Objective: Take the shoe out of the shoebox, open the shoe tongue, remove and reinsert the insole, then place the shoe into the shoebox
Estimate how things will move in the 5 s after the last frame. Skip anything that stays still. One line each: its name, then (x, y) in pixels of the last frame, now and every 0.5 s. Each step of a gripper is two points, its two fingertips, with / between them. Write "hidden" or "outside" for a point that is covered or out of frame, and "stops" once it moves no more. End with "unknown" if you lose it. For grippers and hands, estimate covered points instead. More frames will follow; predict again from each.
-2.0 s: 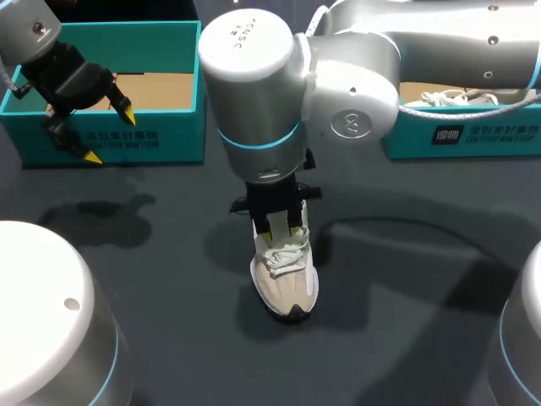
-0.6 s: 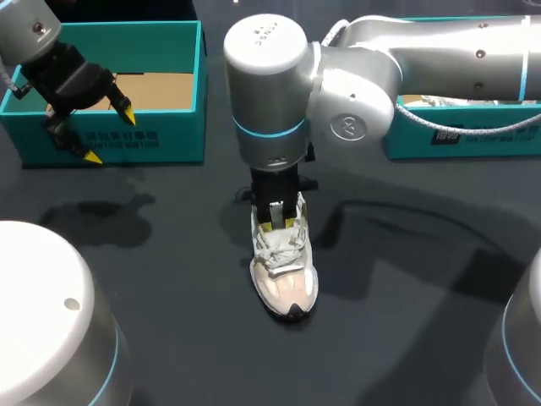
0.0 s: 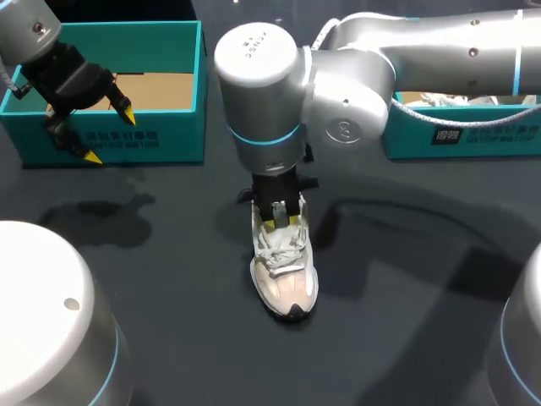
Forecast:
beige and white sneaker: (282, 245) (282, 245) (282, 245) (282, 245) (282, 245) (282, 245) (282, 245) (282, 245) (282, 245) (279, 242) (297, 218)
robot's right gripper: (273, 225)/(287, 222) (269, 209)/(286, 204) (265, 188)/(280, 177) (262, 197)/(282, 159) (266, 182)/(264, 140) (265, 187)/(259, 147) (270, 191)/(266, 154) (277, 189)/(274, 164) (274, 191)/(273, 175) (271, 187)/(270, 181) (287, 163)/(287, 156)

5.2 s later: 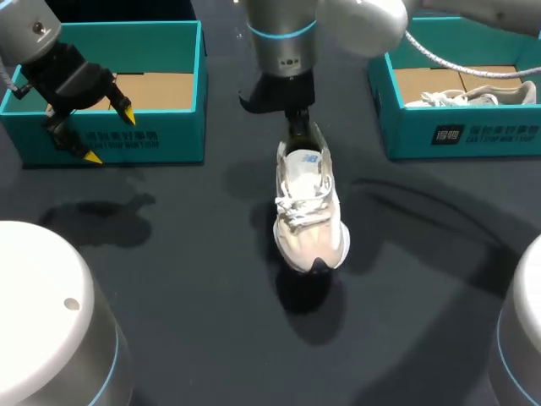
beige and white sneaker: (309, 202) (326, 173) (355, 133) (390, 97) (419, 74) (463, 38) (478, 26) (502, 19) (525, 12) (514, 16) (492, 7)
robot's right gripper: (299, 143)/(298, 136) (307, 125)/(306, 119) (339, 72)/(338, 65) (372, 47)/(370, 41) (414, 15)/(413, 9) outside outside outside outside outside outside

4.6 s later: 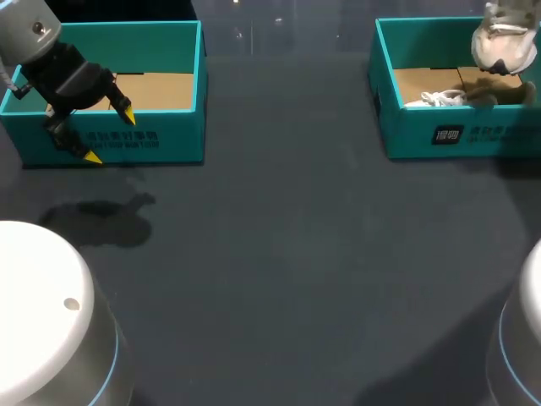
beige and white sneaker: (511, 17) (488, 5) (474, 6) (471, 17) (470, 14) (469, 24) (468, 34) (468, 38) (465, 41) (463, 54) (461, 60)
robot's right gripper: outside outside outside outside outside outside (533, 20)/(539, 17) (536, 24)/outside (529, 31)/(536, 28) (526, 43)/(533, 41) (524, 54)/(531, 52)

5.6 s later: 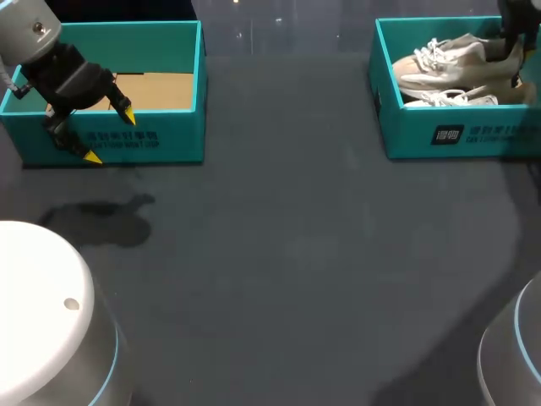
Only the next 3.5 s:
robot's left gripper: (129, 127)/(100, 161) (129, 127)/(100, 161) (129, 127)/(100, 161) (129, 127)/(100, 161) (129, 127)/(100, 161) (129, 127)/(100, 161) (129, 127)/(100, 161) (119, 116)/(96, 151)
robot's right gripper: (517, 62)/(523, 61) (513, 66)/(519, 64) (509, 67)/(516, 65) (505, 68)/(515, 66) (504, 73)/(517, 70) (495, 69)/(525, 62) (491, 49)/(530, 41) (479, 42)/(520, 34)

